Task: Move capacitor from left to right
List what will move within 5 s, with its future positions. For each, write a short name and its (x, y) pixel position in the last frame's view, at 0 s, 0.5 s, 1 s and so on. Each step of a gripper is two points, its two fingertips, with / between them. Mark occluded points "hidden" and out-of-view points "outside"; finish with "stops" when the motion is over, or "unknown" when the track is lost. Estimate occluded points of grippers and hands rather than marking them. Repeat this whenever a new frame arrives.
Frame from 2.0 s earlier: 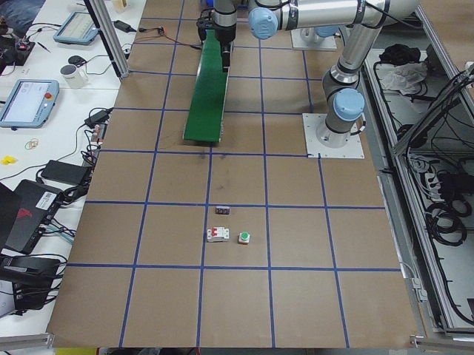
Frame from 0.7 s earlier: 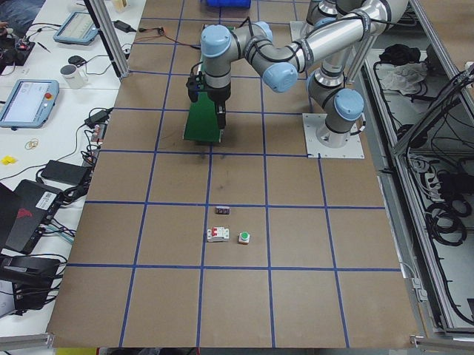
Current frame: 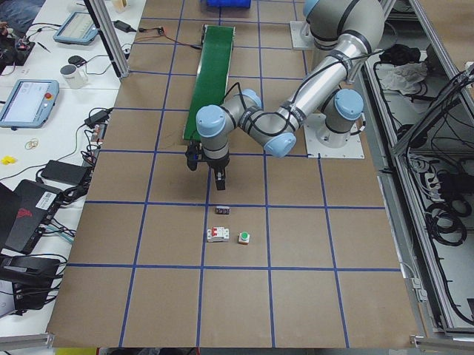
dark cylindrical capacitor: (222, 210) (222, 210) (222, 210) (222, 210) (222, 208) (215, 186) (205, 157) (195, 129) (195, 120) (198, 115) (200, 110)
robot's left gripper: (223, 184)/(222, 163) (224, 209)/(223, 189) (226, 214)/(225, 195) (227, 212)/(227, 200) (225, 207)/(225, 200) (204, 161)/(205, 154) (195, 120)/(197, 114) (196, 128)/(199, 122) (201, 128)/(203, 121) (215, 113)/(216, 97) (232, 88)/(232, 72)

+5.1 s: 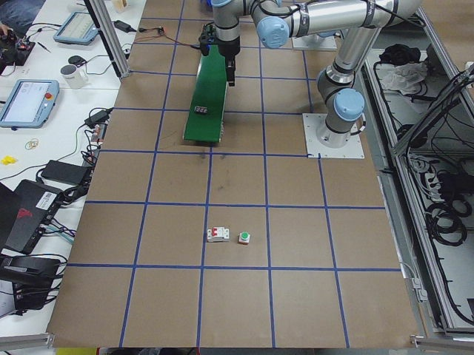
dark cylindrical capacitor: (201, 109) (202, 104) (203, 96) (205, 87) (206, 81) (207, 75) (209, 68) (210, 62) (210, 56) hidden hidden
robot's right gripper: outside (218, 23)/(218, 13) (216, 37)/(216, 28) (217, 37)/(218, 30) stops

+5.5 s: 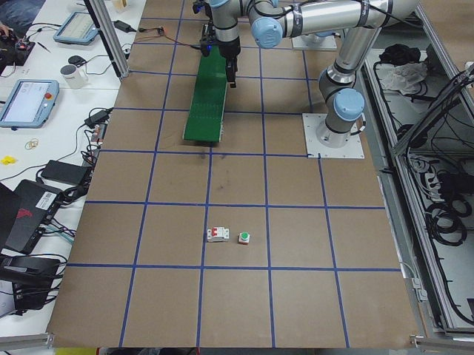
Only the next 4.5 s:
robot's right gripper: (214, 42)/(217, 35) (215, 40)/(217, 34) (213, 25)/(213, 22) outside outside outside outside outside outside outside

